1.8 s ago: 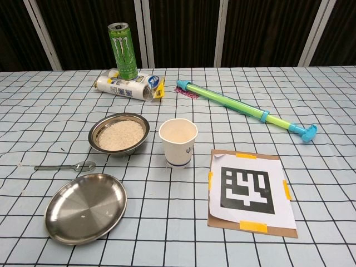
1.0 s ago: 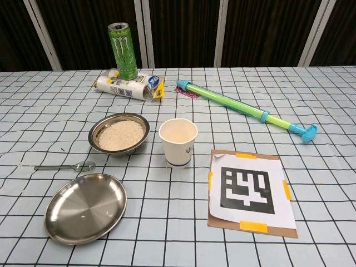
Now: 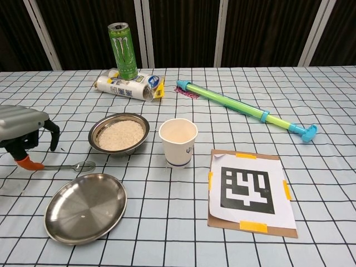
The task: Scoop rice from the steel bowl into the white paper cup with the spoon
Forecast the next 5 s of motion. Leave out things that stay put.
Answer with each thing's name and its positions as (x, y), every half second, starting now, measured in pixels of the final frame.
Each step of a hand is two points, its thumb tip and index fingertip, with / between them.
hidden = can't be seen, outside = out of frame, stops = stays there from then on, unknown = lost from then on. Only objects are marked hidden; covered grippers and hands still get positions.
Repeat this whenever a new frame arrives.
clear plastic spoon: (68, 167) (68, 167) (68, 167) (68, 167) (67, 168) (65, 158) (64, 130) (81, 108) (100, 103) (108, 107) (116, 115)
robot hand with orange thumb: (43, 167)/(52, 150) (47, 168)/(53, 156) (49, 169)/(53, 160) (49, 171)/(53, 163) (50, 171)/(52, 164) (48, 159)/(50, 153) (48, 129)/(49, 124) (65, 101)/(68, 96) (86, 90)/(91, 85) (99, 91)/(105, 88) (109, 100)/(115, 97)

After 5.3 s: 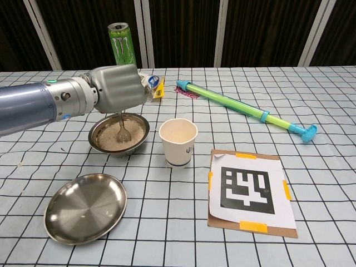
clear plastic spoon: (121, 121) (117, 126) (110, 129) (101, 123) (99, 123) (119, 112) (149, 102) (159, 108) (169, 109) (170, 102) (172, 101)
robot hand with orange thumb: (115, 108)/(121, 105) (107, 117)/(112, 112) (95, 119)/(99, 114) (85, 117)/(89, 112) (83, 119)/(87, 114) (103, 108)/(106, 102) (131, 95)/(134, 90) (143, 97)/(147, 92) (158, 91)/(163, 86) (164, 86)/(171, 82) (166, 84)/(173, 80)

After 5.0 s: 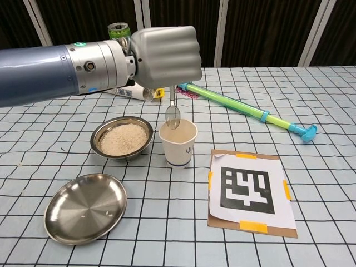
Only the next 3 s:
clear plastic spoon: (172, 101) (168, 106) (135, 126) (75, 167) (66, 196) (67, 209) (67, 209)
robot hand with orange thumb: (166, 84)/(173, 80) (158, 88)/(163, 83) (118, 115)/(122, 110) (56, 160)/(61, 154) (46, 186)/(53, 176) (29, 177)/(42, 151) (12, 150)/(23, 120)

